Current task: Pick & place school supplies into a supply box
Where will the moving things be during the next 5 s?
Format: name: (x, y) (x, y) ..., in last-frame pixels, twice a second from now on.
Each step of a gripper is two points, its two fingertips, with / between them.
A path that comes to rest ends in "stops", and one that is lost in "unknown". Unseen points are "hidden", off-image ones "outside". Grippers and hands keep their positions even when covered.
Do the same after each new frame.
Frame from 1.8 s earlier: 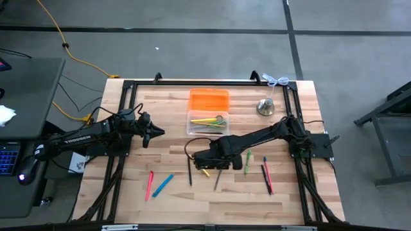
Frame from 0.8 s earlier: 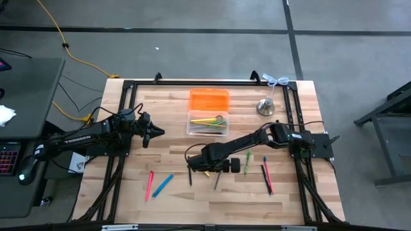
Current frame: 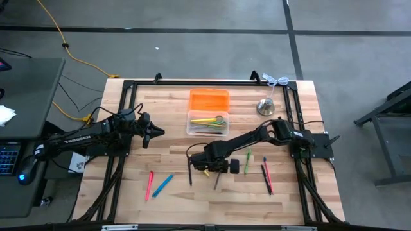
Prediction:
gray pencil: (219, 176) (219, 176) (220, 175) (215, 166) (211, 157) (206, 149) (205, 136) (206, 126) (210, 120) (215, 115) (218, 111)
robot's right gripper: (218, 173)/(221, 174) (219, 172)/(219, 172) (220, 169)/(220, 169) (216, 161)/(216, 161) (209, 152)/(209, 152) (203, 146)/(203, 146) (202, 134)/(202, 134) (203, 126)/(203, 126) (204, 122)/(204, 122) (210, 115)/(210, 115) (214, 109)/(214, 109)

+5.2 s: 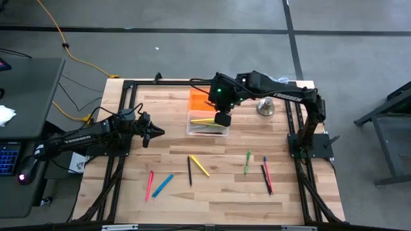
gray pencil: (220, 110) (215, 110) (211, 115) (208, 123) (207, 128) (207, 129) (207, 129) (207, 130) (207, 130) (207, 130) hidden
robot's right gripper: (215, 109)/(215, 109) (213, 111)/(213, 111) (208, 113)/(208, 113) (205, 122)/(205, 122) (205, 127)/(205, 127) (204, 129)/(204, 129) (204, 129)/(204, 129) (203, 130)/(203, 129) (204, 130)/(204, 128) (205, 128)/(205, 125) (212, 141)/(213, 139)

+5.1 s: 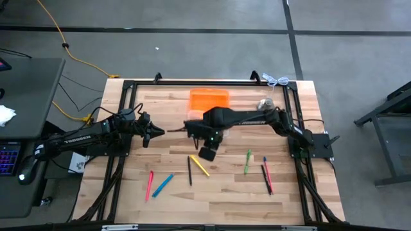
robot's right gripper: (213, 146)/(214, 144) (216, 165)/(218, 163) (221, 176)/(222, 175) (220, 173)/(222, 171) (248, 163)/(250, 162) (266, 161)/(268, 160) (265, 168)/(266, 167) (266, 169)/(266, 168) (266, 170)/(268, 170) (267, 172)/(269, 171) (265, 174)/(267, 173)

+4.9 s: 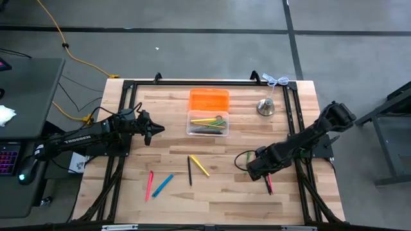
black pen: (266, 180) (266, 180) (266, 180) (266, 180) (267, 180) (256, 174) (243, 168) (230, 155) (223, 148) (220, 143) (215, 134)
robot's right gripper: (266, 174)/(268, 172) (264, 174)/(267, 173) (262, 175)/(264, 174) (262, 177)/(265, 176) (262, 176)/(263, 175) (253, 174)/(253, 173) (245, 169)/(245, 169) (227, 147)/(227, 147) (221, 143)/(221, 143) (221, 140)/(221, 140) (219, 135)/(219, 135)

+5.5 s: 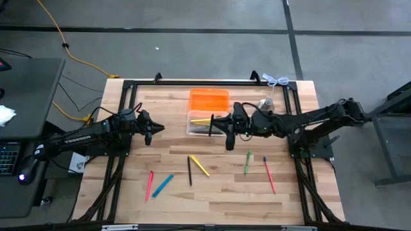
black pen: (211, 125) (211, 117) (213, 111) (213, 108) (209, 108) (208, 113) (208, 121) (208, 127) stops
robot's right gripper: (211, 121)/(211, 121) (210, 113)/(210, 113) (212, 107)/(212, 107) (210, 103)/(210, 103) (201, 104)/(201, 104) (202, 109)/(202, 109) (203, 117)/(203, 117) (206, 125)/(206, 125) (205, 127)/(205, 127) stops

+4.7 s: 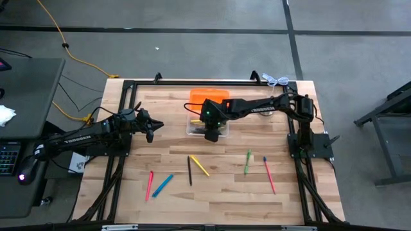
robot's right gripper: (205, 128)/(205, 126) (202, 126)/(203, 124) (213, 147)/(212, 145) (231, 165)/(232, 164) (239, 163)/(240, 163) (247, 164)/(249, 163) (247, 165)/(250, 163) (246, 162)/(252, 160) (245, 163)/(250, 162) (246, 162)/(251, 161) (249, 160)/(249, 160)

